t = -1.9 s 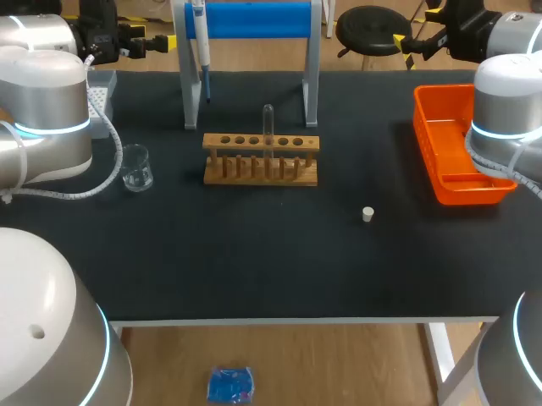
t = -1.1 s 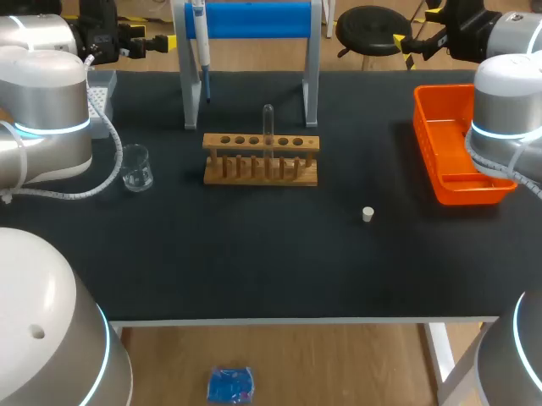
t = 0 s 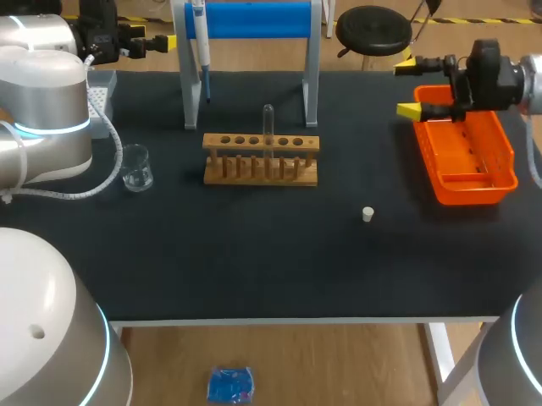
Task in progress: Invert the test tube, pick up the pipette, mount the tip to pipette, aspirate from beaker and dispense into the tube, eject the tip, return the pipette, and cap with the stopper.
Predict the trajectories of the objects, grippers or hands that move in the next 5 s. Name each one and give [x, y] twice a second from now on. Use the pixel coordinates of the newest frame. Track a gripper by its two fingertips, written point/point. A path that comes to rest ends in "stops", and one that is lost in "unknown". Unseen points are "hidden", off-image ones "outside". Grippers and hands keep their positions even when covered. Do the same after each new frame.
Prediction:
robot's left gripper: [146, 30]/[174, 38] [146, 30]/[174, 38] [146, 30]/[174, 38] [146, 30]/[174, 38] [182, 41]/[206, 61] [189, 53]/[214, 77] [207, 66]/[229, 97] [223, 101]/[245, 135] [215, 105]/[237, 138] [211, 108]/[233, 141] [211, 109]/[233, 142]
robot's right gripper: [393, 107]/[390, 73] [383, 122]/[373, 88] [344, 140]/[333, 106] [348, 150]/[334, 117] [347, 150]/[333, 117] [347, 150]/[333, 117] [347, 150]/[333, 117] [347, 150]/[333, 117] [347, 150]/[333, 117] [347, 150]/[333, 117] [325, 140]/[312, 108]

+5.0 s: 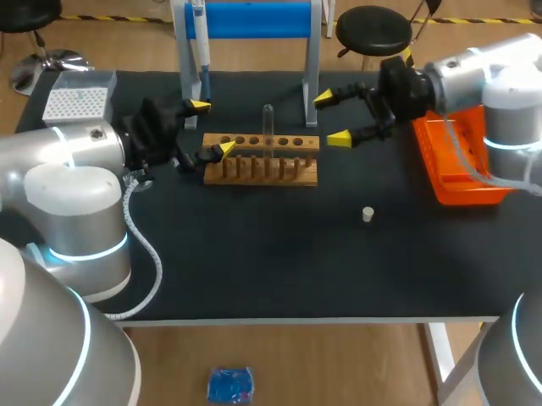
clear glass test tube: [268, 139] [268, 139] [268, 139] [268, 139] [268, 138] [269, 132] [269, 126] [268, 120] [268, 112] [270, 99] [275, 96]
robot's right gripper: [325, 140]/[312, 108] [287, 142]/[276, 112] [270, 140]/[261, 112] [259, 140]/[254, 119] [256, 132]/[255, 126] [258, 125]/[257, 119] [258, 117]/[256, 111] [256, 111]/[254, 104] [256, 101]/[255, 94] [256, 81]/[255, 75] [261, 79]/[259, 73]

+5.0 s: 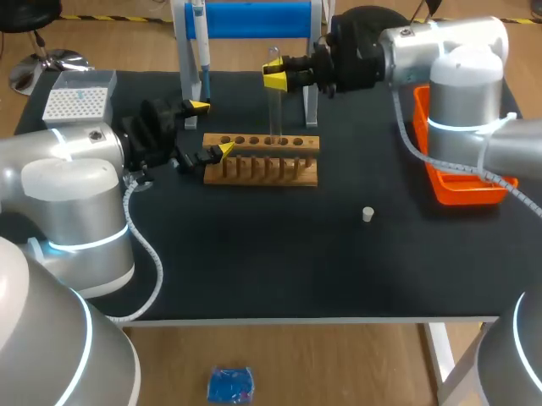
clear glass test tube: [275, 96] [284, 99] [284, 103] [284, 105] [286, 105] stops
robot's left gripper: [210, 109]/[232, 142] [210, 109]/[232, 142] [210, 109]/[232, 142] [210, 109]/[232, 142] [210, 109]/[232, 142] [210, 109]/[232, 142] [212, 91]/[232, 131] [205, 79]/[223, 126] [220, 81]/[233, 127] [251, 86]/[247, 128] [274, 100]/[273, 139]
robot's right gripper: [261, 79]/[259, 73] [270, 78]/[269, 76] [266, 73]/[266, 76] [266, 77]/[266, 84] [271, 77]/[271, 85] stops

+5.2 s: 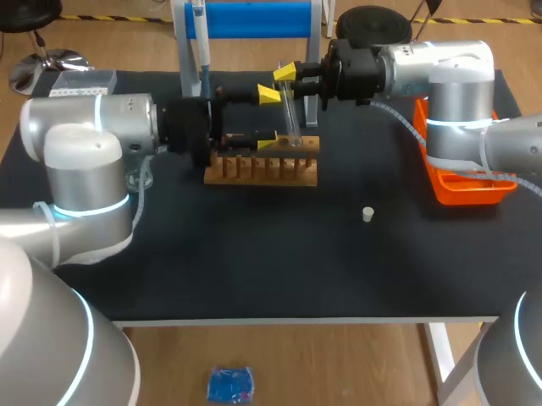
robot's left gripper: [280, 102]/[277, 136] [292, 97]/[288, 132] [306, 99]/[301, 135] [306, 110]/[303, 127] [304, 115]/[303, 123] stops
robot's right gripper: [271, 77]/[270, 86] [271, 77]/[270, 86] [271, 77]/[270, 86] [271, 77]/[270, 86] [271, 72]/[270, 90] [274, 60]/[272, 94] [319, 88]/[317, 101] [317, 101]/[319, 93] [328, 142]/[328, 113] [325, 142]/[319, 107] [315, 138]/[311, 105]

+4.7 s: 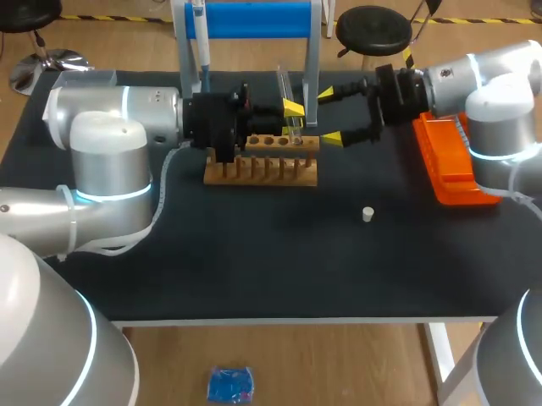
clear glass test tube: [289, 103] [287, 103] [288, 89] [282, 90] [276, 102] [274, 102] [272, 99] [271, 99] [267, 102] [267, 107] [267, 113]
robot's left gripper: [304, 115]/[303, 123] [303, 114]/[302, 122] [299, 82]/[299, 92] [295, 80]/[296, 91] [288, 80]/[290, 88] [287, 78]/[289, 86] [282, 73]/[285, 78] [281, 73]/[284, 79] [274, 76]/[277, 82] [275, 83]/[278, 89] [276, 89]/[279, 95]

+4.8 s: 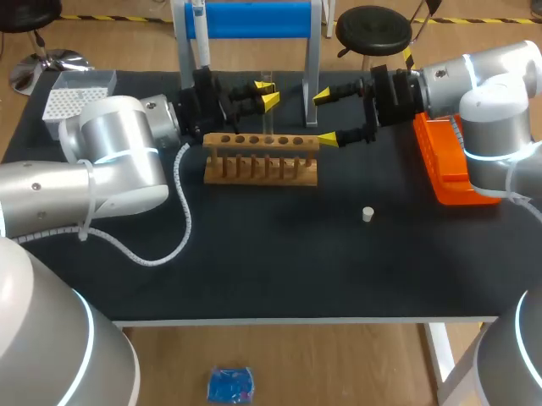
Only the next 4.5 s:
clear glass test tube: [268, 111] [267, 117] [267, 122] [269, 126] [269, 129] stops
robot's left gripper: [276, 87]/[279, 93] [275, 94]/[278, 100] [274, 104]/[277, 109] [277, 109]/[280, 114] [275, 100]/[284, 119] [236, 69]/[246, 102] [182, 65]/[197, 101] [133, 74]/[154, 103] [33, 97]/[65, 114] [40, 95]/[79, 107]

